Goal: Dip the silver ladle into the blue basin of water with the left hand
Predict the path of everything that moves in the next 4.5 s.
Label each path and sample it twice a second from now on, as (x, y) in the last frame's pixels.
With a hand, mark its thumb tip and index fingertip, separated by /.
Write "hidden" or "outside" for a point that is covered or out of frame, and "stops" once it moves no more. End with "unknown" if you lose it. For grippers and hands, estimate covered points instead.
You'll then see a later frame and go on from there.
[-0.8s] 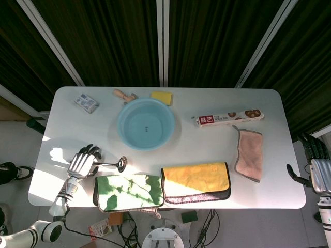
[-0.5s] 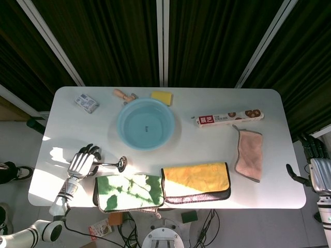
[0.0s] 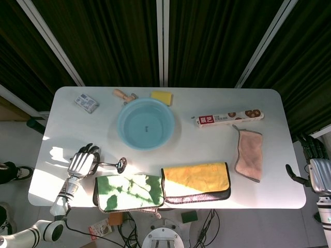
silver ladle: (101, 164) (102, 162) (99, 158) (96, 154) (93, 144) (104, 125) (119, 120) (124, 122) (126, 125) (126, 126)
left robot hand: (98, 162)/(98, 158) (97, 161)/(98, 157) (94, 158)/(95, 154) (91, 156)/(93, 152) (89, 145)/(90, 141) (100, 127)/(102, 122) (115, 121)/(117, 116) (119, 122)/(122, 116) (122, 126)/(124, 119) (122, 126)/(125, 118)

